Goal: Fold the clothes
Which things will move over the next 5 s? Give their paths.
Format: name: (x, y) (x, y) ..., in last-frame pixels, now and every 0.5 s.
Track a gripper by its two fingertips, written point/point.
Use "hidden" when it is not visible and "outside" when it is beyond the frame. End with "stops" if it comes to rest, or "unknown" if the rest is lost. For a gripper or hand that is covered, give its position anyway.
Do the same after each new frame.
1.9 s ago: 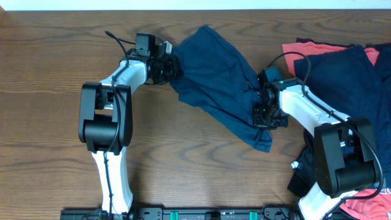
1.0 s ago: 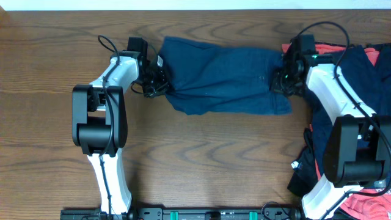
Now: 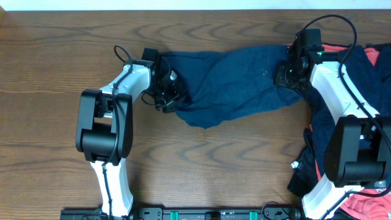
dark blue shorts: (229, 84) (233, 76) (235, 59) (232, 61) (227, 67) (229, 65) (217, 70) (211, 78) (214, 82) (218, 84) (224, 84)
robot's left gripper: (181, 111)/(192, 103) (170, 101)/(182, 87) (161, 94)/(172, 79) (150, 83)/(164, 70) (155, 79)/(169, 66) (170, 53)/(181, 45) (182, 45)/(195, 39) (184, 60)/(191, 58) (179, 69)/(179, 69) (186, 82)/(187, 82) (199, 99)/(199, 98)
robot's right gripper: (280, 81)/(280, 81) (285, 73)/(285, 73) (286, 67)/(286, 67) (281, 79)/(281, 79) (276, 108)/(276, 108) (274, 105)/(274, 105) (253, 117)/(253, 117) (249, 122)/(249, 122) (252, 129)/(252, 129) (270, 107)/(270, 107) (271, 91)/(271, 91)

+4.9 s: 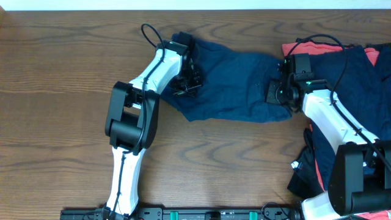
dark blue shorts: (222, 84) (230, 86) (237, 93) (235, 88) (234, 83) (232, 78) (233, 79) (233, 78) (233, 77) (220, 79) (213, 81)
robot's left gripper: (196, 97)/(196, 97) (223, 110)/(224, 110) (235, 116)/(238, 115) (228, 112)/(242, 107) (224, 102)/(242, 97) (210, 88)/(231, 84) (189, 79)/(210, 74) (180, 87)/(200, 83) (183, 87)/(197, 85) (183, 88)/(197, 85) (170, 94)/(184, 89)
robot's right gripper: (271, 94)/(271, 94) (276, 72)/(276, 72) (278, 73)/(278, 73) (278, 74)/(278, 74) (278, 73)/(278, 73) (278, 74)/(278, 74) (280, 77)/(280, 77) (281, 79)/(281, 79) (274, 69)/(274, 69) (241, 77)/(241, 77) (227, 82)/(227, 82)

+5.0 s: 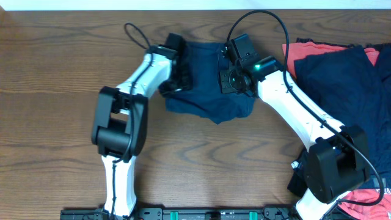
dark blue shorts: (213, 81) (204, 78) (196, 76) (193, 75) (197, 73) (225, 67) (224, 56) (225, 53) (241, 65) (246, 68) (247, 67)
robot's left gripper: (170, 94)/(184, 89) (148, 79)/(166, 71) (146, 81)/(164, 73) (146, 79)/(164, 72) (151, 85)/(168, 78) (155, 84)/(172, 78) (155, 84)/(172, 78) (155, 84)/(172, 78) (173, 89)/(194, 83) (203, 87)/(225, 81) (214, 81)/(215, 81)
robot's right gripper: (227, 82)/(227, 82) (227, 79)/(227, 79) (220, 76)/(220, 76) (223, 76)/(223, 76) (231, 70)/(231, 70) (263, 67)/(263, 67) (273, 53)/(273, 53) (244, 48)/(244, 48) (277, 68)/(277, 68) (272, 71)/(272, 71) (271, 71)/(271, 71)

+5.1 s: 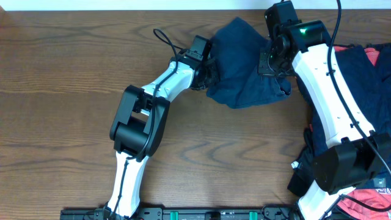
dark blue shorts: (247, 67) (238, 61) (226, 84) (225, 84) (220, 84) (220, 84) (220, 84) (221, 84) (222, 84) (219, 85) (206, 83)
robot's left gripper: (213, 81)/(214, 81) (190, 90)/(190, 90) (181, 108)/(182, 108) (181, 107)/(192, 102) (159, 91)/(181, 80) (132, 84)/(153, 71) (157, 80)/(171, 68) (171, 77)/(177, 68) (174, 72)/(174, 72) (168, 77)/(169, 76) (148, 76)/(148, 76)
robot's right gripper: (270, 71)/(271, 71) (278, 54)/(278, 54) (272, 50)/(283, 54) (241, 80)/(244, 81) (239, 87)/(239, 87) (239, 89)/(239, 89) (240, 90)/(240, 90) (240, 91)/(240, 91) (240, 91)/(240, 91) (238, 91)/(243, 92) (232, 80)/(244, 81)

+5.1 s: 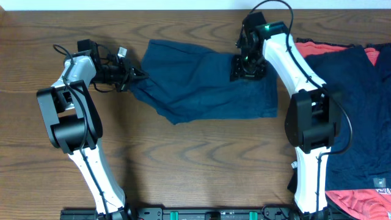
dark blue shorts: (203, 82) (192, 83) (182, 83) (180, 84) (198, 87) (212, 90) (214, 91) (216, 91) (220, 91) (227, 88) (230, 89)
robot's left gripper: (148, 77)/(148, 76) (134, 80)/(134, 79) (125, 78)/(125, 77) (129, 74)/(129, 73) (174, 69)/(174, 69) (210, 71)/(210, 71) (223, 83)/(224, 83) (228, 83)/(228, 83) (231, 83)/(232, 83) (239, 76)/(240, 76) (238, 86)/(239, 86)
robot's right gripper: (231, 77)/(244, 78) (232, 72)/(244, 72) (235, 81)/(235, 81) (232, 85)/(232, 85) (231, 85)/(231, 85) (230, 88)/(230, 88) (230, 88)/(230, 88) (233, 87)/(236, 87) (234, 80)/(245, 79) (250, 68)/(264, 67) (259, 66)/(289, 66)

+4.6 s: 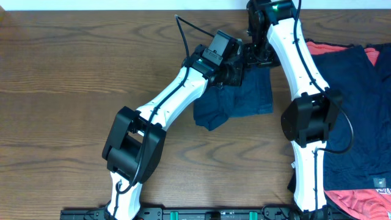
robot's left gripper: (240, 76)/(241, 76) (235, 94)/(235, 94) (234, 95)/(237, 95) (235, 96)/(259, 99) (237, 97)/(262, 101) (236, 98)/(261, 103) (236, 96)/(261, 101) (236, 76)/(265, 84) (188, 71)/(211, 72) (189, 82)/(214, 79) (206, 78)/(222, 77)
robot's right gripper: (248, 69)/(268, 67) (265, 61)/(296, 63) (270, 60)/(302, 64) (270, 60)/(301, 64) (270, 59)/(301, 64) (313, 74)/(344, 85) (320, 77)/(351, 88) stops

